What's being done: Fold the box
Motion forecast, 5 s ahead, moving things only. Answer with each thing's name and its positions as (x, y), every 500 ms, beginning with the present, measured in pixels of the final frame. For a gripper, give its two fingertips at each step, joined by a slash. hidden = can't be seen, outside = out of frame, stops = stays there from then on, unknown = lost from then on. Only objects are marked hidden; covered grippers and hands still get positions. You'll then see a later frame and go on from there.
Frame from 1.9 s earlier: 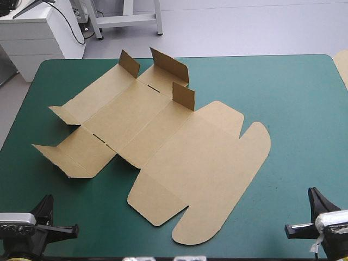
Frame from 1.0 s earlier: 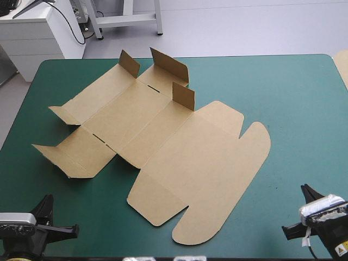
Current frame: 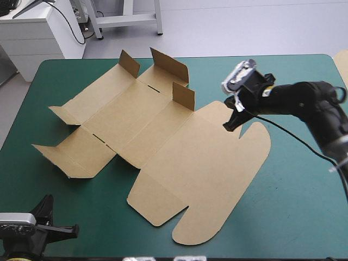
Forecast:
brown cardboard box: (162, 144) (162, 144) (162, 144) (162, 144) (162, 144) (162, 144) (162, 144) (162, 144) (162, 146) (167, 158) (179, 165)
right gripper: (225, 103)/(228, 99) (194, 102)/(201, 97) (177, 107)/(185, 100) (175, 108)/(180, 104) (179, 96)/(183, 92) (183, 93)/(191, 85) (182, 100)/(190, 93) (183, 102)/(187, 98) (180, 102)/(182, 99) (175, 109)/(175, 106) (178, 111)/(178, 107)

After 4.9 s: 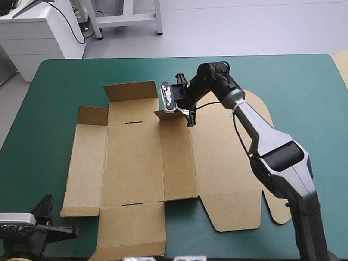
brown cardboard box: (179, 165) (179, 166) (180, 166) (180, 166) (180, 166) (180, 166) (180, 166) (180, 165) (182, 166) (185, 167) (188, 168)
left gripper: (47, 196)/(52, 196) (46, 193)/(51, 193) (45, 191)/(50, 191) (48, 176)/(50, 178) (54, 160)/(53, 164) (65, 156)/(61, 161) (79, 168)/(73, 173) (97, 169)/(94, 172) (108, 156)/(106, 159) (116, 140)/(115, 143) (124, 125)/(123, 128)
right gripper: (176, 113)/(176, 110) (185, 103)/(186, 97) (195, 92)/(196, 85) (218, 100)/(219, 91) (245, 116)/(244, 108) (270, 146)/(270, 140) (276, 151)/(275, 146) stops

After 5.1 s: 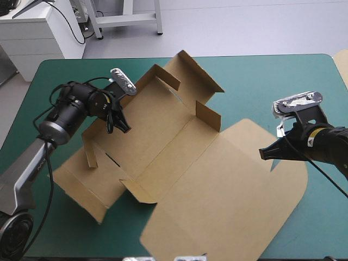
brown cardboard box: (188, 168) (184, 171) (180, 175) (178, 176) stops
left gripper: (126, 121)/(125, 124) (139, 118)/(139, 121) (153, 115)/(153, 119) (158, 114)/(158, 118) stops
right gripper: (274, 152)/(273, 147) (270, 148)/(269, 144) (265, 145)/(265, 140) (259, 125)/(259, 121) (251, 93)/(251, 89) (248, 98)/(248, 93) (246, 114)/(246, 109) (231, 130)/(231, 125) (226, 140)/(226, 136) (230, 137)/(229, 133) (223, 135)/(223, 131)

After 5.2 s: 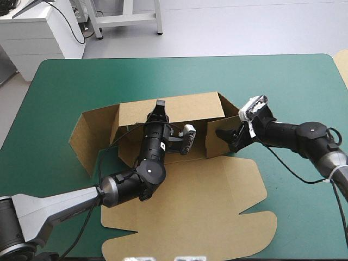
brown cardboard box: (176, 176) (171, 175) (167, 174) (166, 173) (166, 172) (170, 173) (170, 173) (171, 173) (171, 173) (172, 173) (176, 171)
left gripper: (158, 114)/(158, 118) (157, 113)/(157, 117) (157, 113)/(157, 117) (155, 112)/(155, 116) (153, 112)/(153, 116) (154, 112)/(154, 116) (154, 112)/(154, 116) (154, 112)/(154, 116) (154, 112)/(154, 116) (156, 108)/(155, 117) (159, 100)/(157, 120)
right gripper: (216, 135)/(216, 130) (207, 136)/(206, 132) (204, 136)/(205, 132) (202, 134)/(202, 130) (198, 133)/(199, 129) (202, 137)/(203, 132) (212, 129)/(215, 124) (203, 126)/(219, 120) (208, 123)/(216, 119) (211, 120)/(216, 118) (214, 117)/(218, 114)

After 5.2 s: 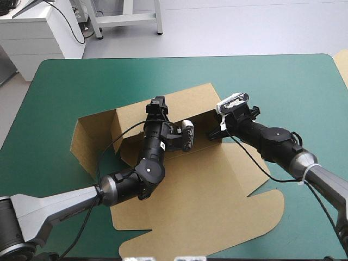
brown cardboard box: (178, 170) (184, 159) (189, 150) (190, 150) (194, 149) (197, 148) (198, 153) (204, 180) (206, 178) stops
left gripper: (160, 97)/(158, 121) (161, 109)/(160, 127) (158, 120)/(158, 130) (137, 122)/(135, 125) (104, 117)/(103, 120) (78, 113)/(77, 117) (74, 115)/(73, 119) (65, 118)/(64, 122) stops
right gripper: (215, 115)/(219, 113) (217, 107)/(221, 104) (219, 100)/(223, 98) (220, 99)/(224, 97) (225, 93)/(228, 91) (230, 85)/(234, 83) (239, 79)/(243, 78) (248, 111)/(252, 110) (243, 115)/(246, 114) (237, 112)/(245, 109) (231, 107)/(244, 103)

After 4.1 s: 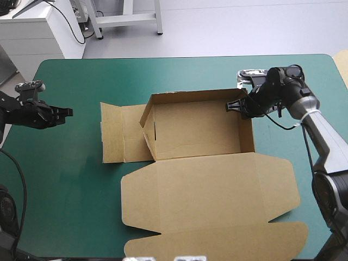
brown cardboard box: (207, 178) (207, 178) (208, 179) (208, 179) (208, 179) (207, 178) (204, 172) (208, 138) (187, 134) (190, 134) (210, 137)
left gripper: (66, 119)/(65, 122) (66, 118)/(65, 122) (67, 118)/(66, 121) (68, 118)/(67, 122) (69, 119)/(68, 122) (69, 118)/(68, 122) (69, 117)/(68, 121) (72, 114)/(71, 118) (85, 98)/(84, 103) (105, 91)/(104, 95) (131, 88)/(131, 93)
right gripper: (241, 116)/(245, 115) (236, 111)/(245, 108) (230, 106)/(244, 102) (227, 113)/(243, 107) (225, 126)/(242, 120) (226, 129)/(242, 124) (233, 119)/(237, 117) (261, 90)/(265, 88) (260, 81)/(264, 80) (262, 79)/(266, 77) (267, 81)/(271, 79)

